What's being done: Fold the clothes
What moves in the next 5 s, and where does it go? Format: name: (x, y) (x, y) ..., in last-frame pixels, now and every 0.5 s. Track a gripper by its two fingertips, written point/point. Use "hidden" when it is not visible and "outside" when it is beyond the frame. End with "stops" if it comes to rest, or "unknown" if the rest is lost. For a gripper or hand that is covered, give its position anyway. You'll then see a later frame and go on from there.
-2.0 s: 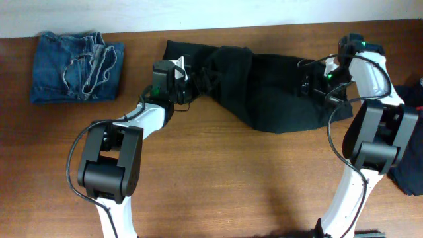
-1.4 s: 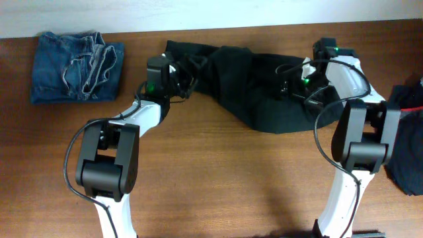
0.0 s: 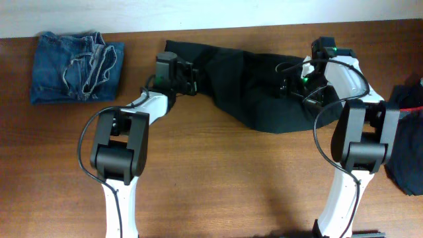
black trousers: (264, 87) (261, 86) (258, 84) (255, 85) stops
folded blue jeans: (77, 68) (77, 68) (77, 68) (70, 67) (63, 66) stops
robot's left gripper: (204, 71)/(204, 70) (183, 68)/(183, 66) (169, 66)/(169, 65) (159, 78)/(159, 75) (135, 83)/(137, 77) (159, 63)/(168, 48) (143, 59)/(159, 48) (156, 67)/(175, 62) (164, 66)/(166, 66) (147, 70)/(149, 70) (109, 73)/(135, 63)
robot's right gripper: (278, 97)/(303, 106) (279, 99)/(305, 107) (281, 101)/(308, 109) (279, 101)/(305, 109) (280, 102)/(307, 109) (280, 102)/(307, 109) (280, 102)/(307, 109) (280, 102)/(307, 109) (281, 102)/(307, 110) (281, 102)/(307, 110) (292, 100)/(320, 108)

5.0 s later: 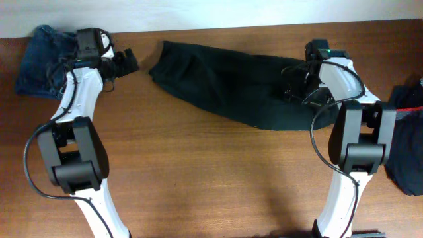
robot's left gripper: (110, 72)/(136, 62) (134, 72)/(160, 65) (173, 68)/(194, 72) (144, 69)/(174, 72) (98, 96)/(128, 89) (91, 102)/(121, 93) stops
robot's right gripper: (291, 101)/(318, 110) (298, 79)/(327, 88) (283, 101)/(311, 107) (262, 94)/(287, 91) (204, 86)/(221, 68) (202, 96)/(217, 80) (211, 92)/(226, 78) (211, 95)/(223, 83) (211, 96)/(221, 87) (213, 85)/(220, 79) (212, 90)/(221, 82)

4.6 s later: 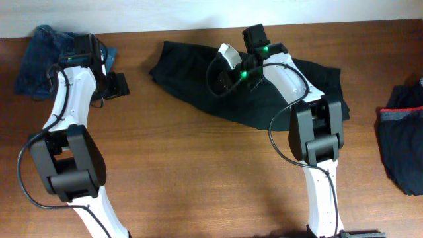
black trousers: (253, 86) (255, 84) (257, 82) (258, 82) (259, 82) (259, 82) (260, 83) (265, 86) (268, 87) (265, 87) (259, 86)
robot's left gripper: (92, 101)/(122, 93) (92, 101)/(122, 93) (92, 101)/(122, 93) (92, 101)/(122, 93) (133, 92)/(159, 90) (172, 74)/(195, 80) (174, 82)/(193, 87) (131, 87)/(154, 89) (156, 63)/(159, 63) (199, 60)/(201, 61) (191, 72)/(194, 72)
robot's right gripper: (215, 86)/(223, 80) (215, 88)/(218, 85) (223, 74)/(223, 74) (210, 65)/(228, 49) (275, 62)/(303, 65) (300, 87)/(317, 92) (297, 106)/(301, 107) (319, 111)/(323, 112) (322, 112)/(322, 112) (302, 111)/(302, 111) (298, 112)/(298, 112)

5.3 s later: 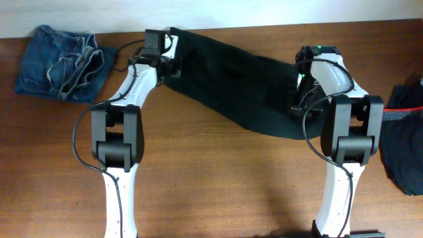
black trousers: (255, 85) (246, 85) (239, 85) (239, 86) (249, 89) (264, 91) (264, 91) (264, 91) (264, 90) (264, 87) (263, 81)
robot's left gripper: (173, 64)/(177, 64) (161, 68)/(166, 68) (157, 91)/(161, 90) (159, 109)/(163, 108) (162, 115)/(166, 114) (146, 99)/(168, 94) (158, 91)/(182, 88) (170, 96)/(190, 94) (179, 95)/(179, 95) (178, 70)/(179, 70) (182, 48)/(182, 48)
robot's right gripper: (299, 122)/(300, 122) (307, 126)/(307, 127) (314, 117)/(315, 117) (318, 104)/(321, 105) (325, 97)/(331, 99) (322, 74)/(349, 87) (302, 73)/(329, 83) (302, 74)/(329, 84) (302, 75)/(329, 86) (302, 77)/(329, 87) (297, 95)/(324, 104)

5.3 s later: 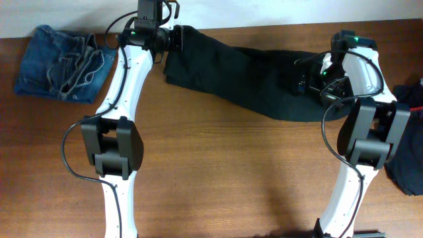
black trousers: (262, 77) (264, 81) (263, 81) (262, 81) (262, 81) (262, 81) (263, 77) (264, 68) (264, 64) stops
robot's left gripper: (178, 37)/(179, 37) (168, 53)/(176, 53) (149, 55)/(177, 55) (145, 65)/(174, 64) (145, 65)/(174, 65) (144, 66)/(173, 66) (143, 66)/(172, 66) (143, 66)/(172, 66) (143, 66)/(172, 66) (140, 42)/(170, 43) (205, 64)/(219, 67)
robot's right gripper: (298, 95)/(324, 105) (301, 85)/(328, 96) (298, 66)/(324, 71) (287, 74)/(312, 72) (288, 87)/(309, 81) (299, 79)/(300, 79) (302, 65)/(302, 65) (307, 40)/(307, 40) (288, 48)/(313, 45) (309, 27)/(340, 25) (310, 51)/(310, 51)

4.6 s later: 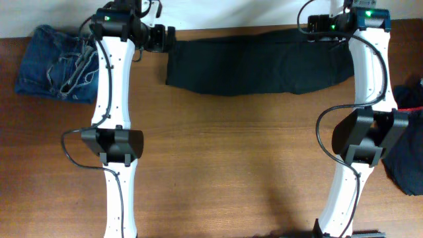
black trousers: (264, 63) (264, 63) (260, 65) (251, 69) (244, 74) (237, 79) (233, 83) (233, 83) (233, 83) (241, 83) (241, 83)
robot's left gripper: (148, 43)/(177, 44) (209, 69)/(219, 71) (187, 73)/(195, 73) (179, 86)/(191, 86) (175, 97)/(185, 97) (153, 90)/(180, 90) (132, 69)/(163, 70) (119, 80)/(144, 76) (132, 90)/(153, 85) (146, 91)/(157, 86) (152, 92)/(153, 91)
robot's right gripper: (308, 31)/(339, 30) (309, 51)/(309, 51) (318, 66)/(318, 66) (321, 74)/(321, 74) (321, 88)/(321, 88) (332, 82)/(344, 86) (330, 70)/(361, 81) (320, 73)/(349, 83) stops

